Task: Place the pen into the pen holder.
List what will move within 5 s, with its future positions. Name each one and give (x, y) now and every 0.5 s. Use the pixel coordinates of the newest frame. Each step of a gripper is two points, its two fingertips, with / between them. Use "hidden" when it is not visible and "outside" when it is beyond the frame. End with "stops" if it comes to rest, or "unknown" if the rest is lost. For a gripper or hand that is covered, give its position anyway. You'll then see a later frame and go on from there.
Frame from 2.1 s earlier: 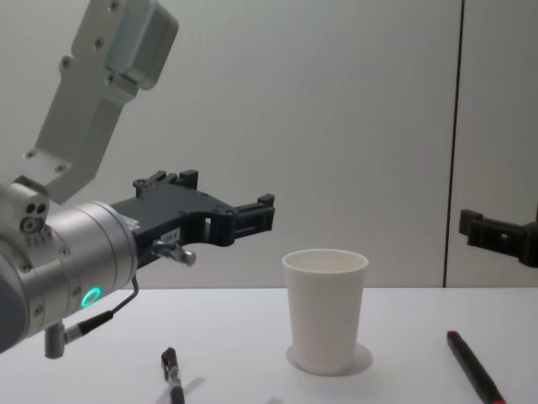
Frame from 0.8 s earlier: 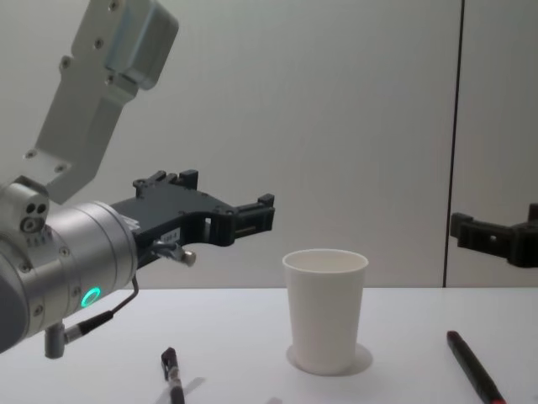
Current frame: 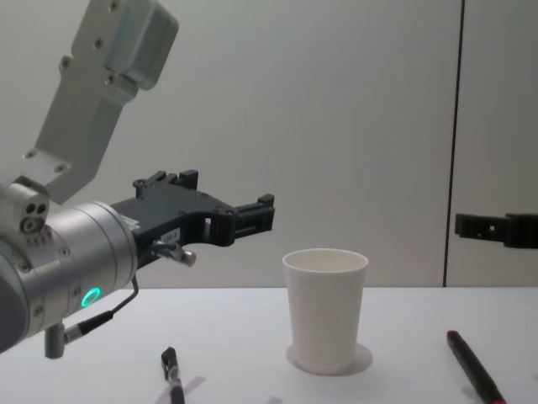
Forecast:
right gripper: (459, 226)/(536, 223) (457, 242)/(536, 242) (456, 260)/(531, 268) (449, 267)/(522, 279) (446, 275)/(518, 290) (444, 295)/(516, 308) (442, 315)/(514, 327) (435, 328)/(506, 336) (428, 332)/(497, 336) (422, 336)/(489, 338) (417, 340)/(482, 342)

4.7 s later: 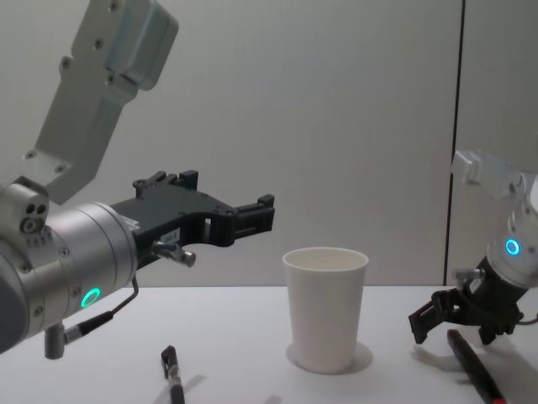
black marker with red ends: (476, 370) (476, 370) (472, 372) (470, 373) (470, 371) (476, 364) (481, 355) (485, 334) (477, 293) (465, 252) (450, 211)
right gripper: (419, 338)/(487, 340) (415, 341)/(479, 343) (415, 344)/(469, 345) (413, 349)/(462, 347) (419, 351)/(460, 348) (429, 343)/(460, 339) (440, 331)/(459, 328) (446, 308)/(457, 304) (439, 262)/(450, 256) (430, 218)/(441, 212) (418, 178)/(431, 171)

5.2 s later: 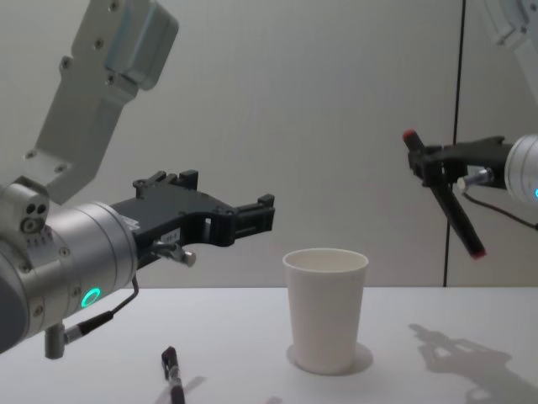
black marker with red ends: (444, 194) (414, 161) (379, 147) (358, 155) (339, 165) (329, 180) (324, 194) (321, 216) (314, 276) (313, 289) (313, 289)
right gripper: (414, 162)/(426, 155) (388, 126)/(403, 117) (356, 111)/(373, 103) (338, 118)/(357, 111) (323, 126)/(343, 120) (315, 141)/(334, 135) (311, 155)/(330, 150) (306, 165)/(327, 158) (292, 167)/(330, 160) (286, 165)/(344, 154) (304, 155)/(367, 144)

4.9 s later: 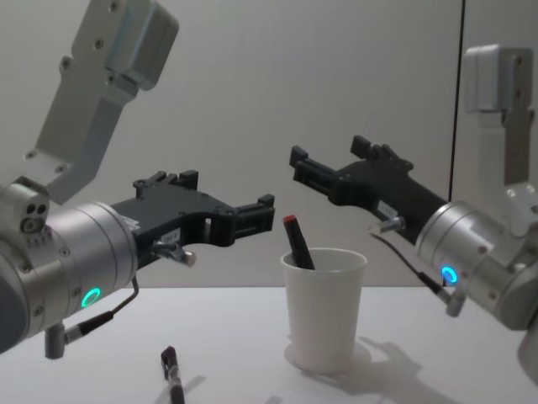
left gripper: (191, 178)/(267, 205) (191, 178)/(267, 205) (191, 178)/(267, 205) (191, 178)/(267, 205) (190, 178)/(267, 205) (189, 180)/(265, 208) (187, 181)/(263, 210) (177, 193)/(251, 222) (159, 216)/(233, 243) (145, 255)/(220, 275) (133, 294)/(211, 311)
right gripper: (297, 157)/(359, 146) (335, 150)/(398, 138) (384, 161)/(450, 148) (436, 192)/(504, 180) (473, 213)/(536, 202) (488, 221)/(536, 209) (503, 228)/(536, 216) (510, 231)/(536, 219) stops

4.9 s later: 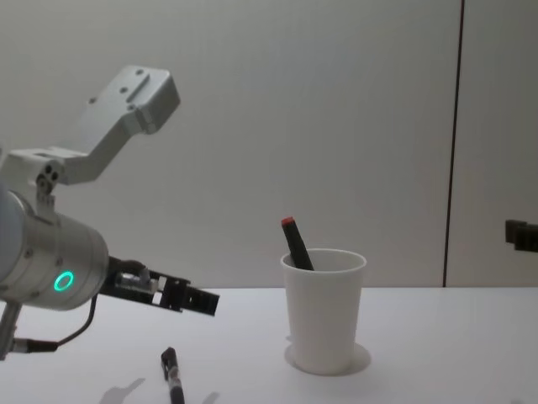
black and clear gel pen: (175, 383) (175, 383) (173, 384) (167, 387) (162, 389) (161, 390) (161, 390) (161, 387) (162, 384) (155, 378) (144, 370)
left gripper: (137, 287)/(214, 304) (119, 323)/(199, 341) (109, 347)/(192, 367) (109, 356)/(196, 374) (110, 364)/(200, 381) (113, 365)/(204, 382) (110, 368)/(203, 384) (130, 372)/(193, 386) (156, 377)/(182, 387) (161, 372)/(172, 382) (152, 361)/(164, 372)

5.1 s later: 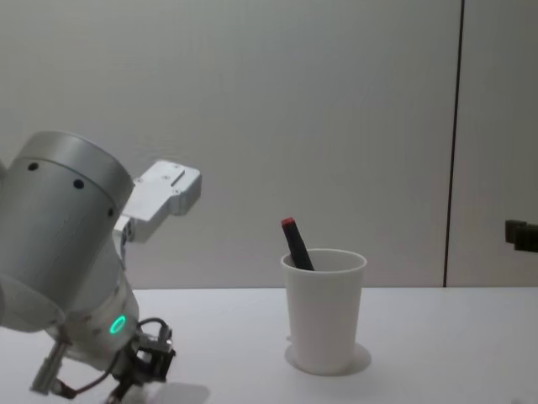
black and clear gel pen: (141, 369) (146, 321) (150, 273) (155, 226) (185, 191) (225, 169) (276, 166) (321, 175) (361, 174) (400, 172) (430, 169)
left gripper: (150, 359)/(162, 369) (147, 317)/(158, 328) (143, 276)/(154, 286) (140, 235)/(150, 244) (164, 201)/(176, 209) (202, 182)/(215, 188) (251, 180)/(264, 186) (295, 189)/(309, 196) (333, 189)/(348, 196) (370, 188)/(385, 194) (399, 186)/(415, 193)
right gripper: (510, 231)/(536, 220) (510, 231)/(536, 220) (510, 231)/(536, 220) (510, 231)/(536, 220) (510, 231)/(536, 220) (510, 231)/(536, 220) (510, 231)/(536, 220) (511, 231)/(536, 220) (514, 227)/(536, 216) (519, 222)/(536, 210) (522, 217)/(536, 206)

